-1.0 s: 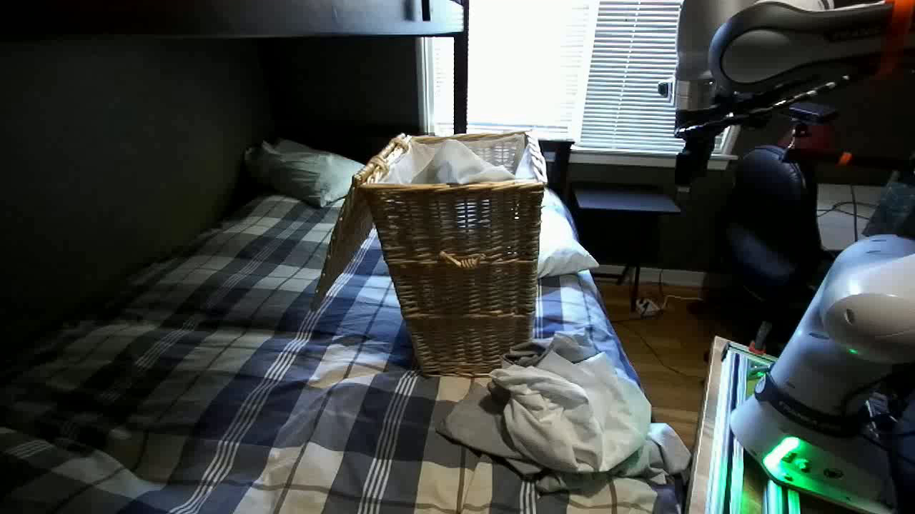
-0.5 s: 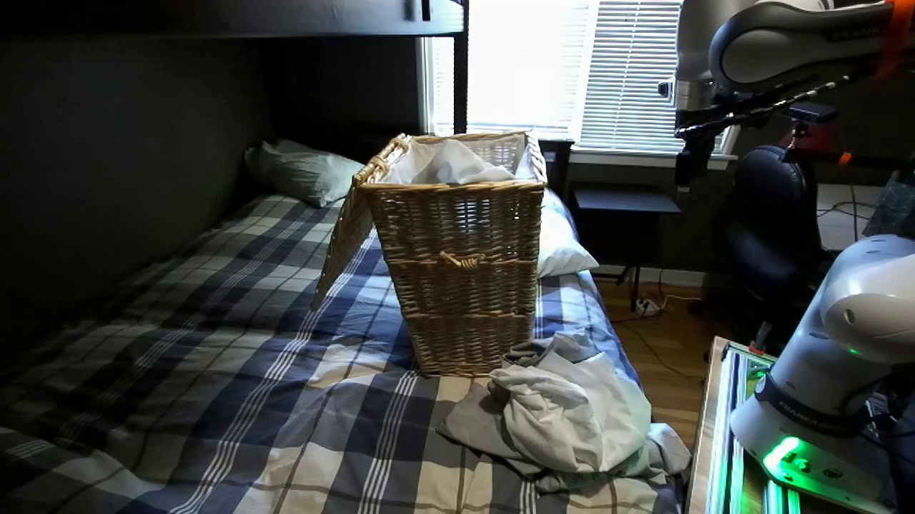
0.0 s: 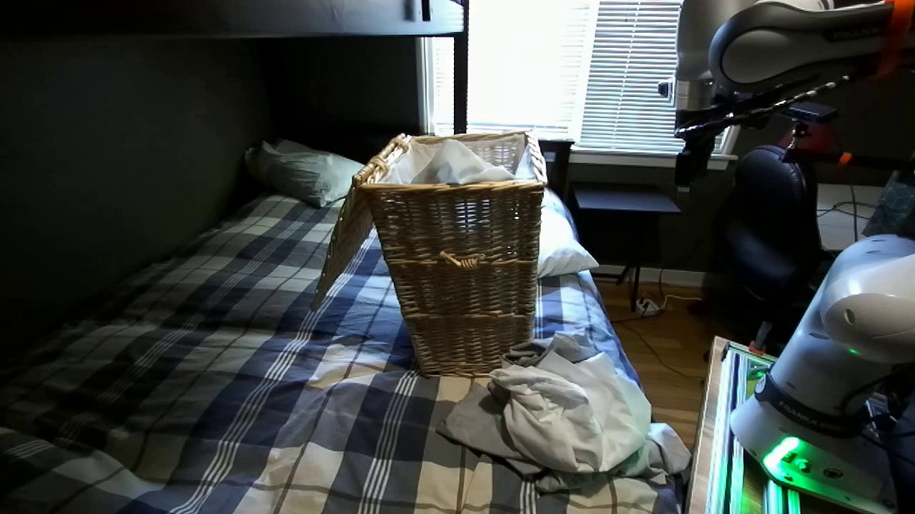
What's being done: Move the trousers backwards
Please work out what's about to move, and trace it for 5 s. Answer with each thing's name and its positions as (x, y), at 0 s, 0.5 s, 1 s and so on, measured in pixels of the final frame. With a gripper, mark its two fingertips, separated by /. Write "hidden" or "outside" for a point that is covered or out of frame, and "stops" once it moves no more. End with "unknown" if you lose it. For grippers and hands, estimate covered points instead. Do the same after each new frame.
gripper: (699, 176)/(686, 198) (699, 176)/(686, 198) (699, 176)/(686, 198) (685, 185)/(675, 207) (665, 240)/(663, 261) (642, 266)/(639, 290) (636, 264)/(634, 288) (589, 278)/(589, 304) (574, 321)/(578, 347) (581, 353)/(585, 365) (582, 347)/(582, 347)

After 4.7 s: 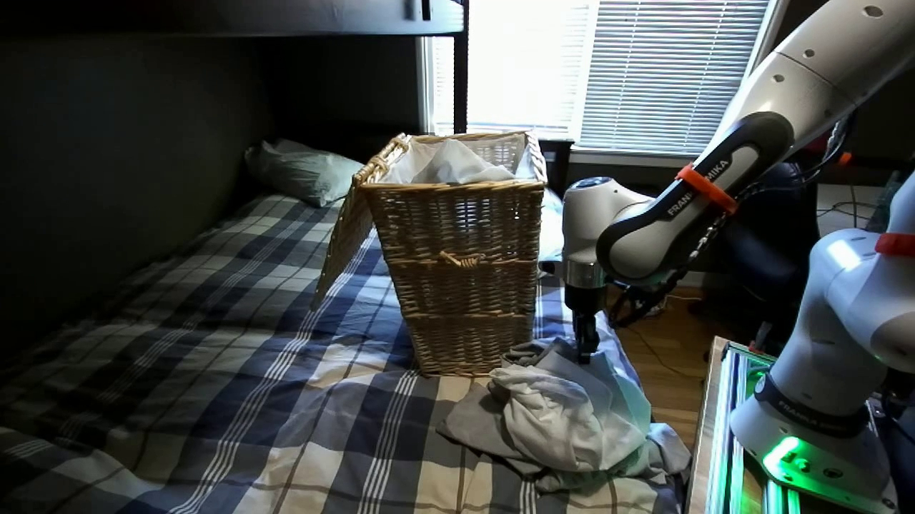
light grey trousers: (550, 414) (555, 402) (565, 380) (568, 343) (565, 315) (564, 303) (557, 288) (491, 306) (384, 332) (394, 459) (395, 467)
gripper: (581, 354)/(584, 361) (583, 339)/(583, 340) (595, 289)/(596, 289) (599, 204)/(600, 205) (597, 140)/(598, 141) (596, 142)/(597, 142) (594, 121)/(595, 122) (498, 127)/(500, 128) (358, 155)/(359, 156) (384, 209)/(404, 243) (547, 198)/(623, 237)

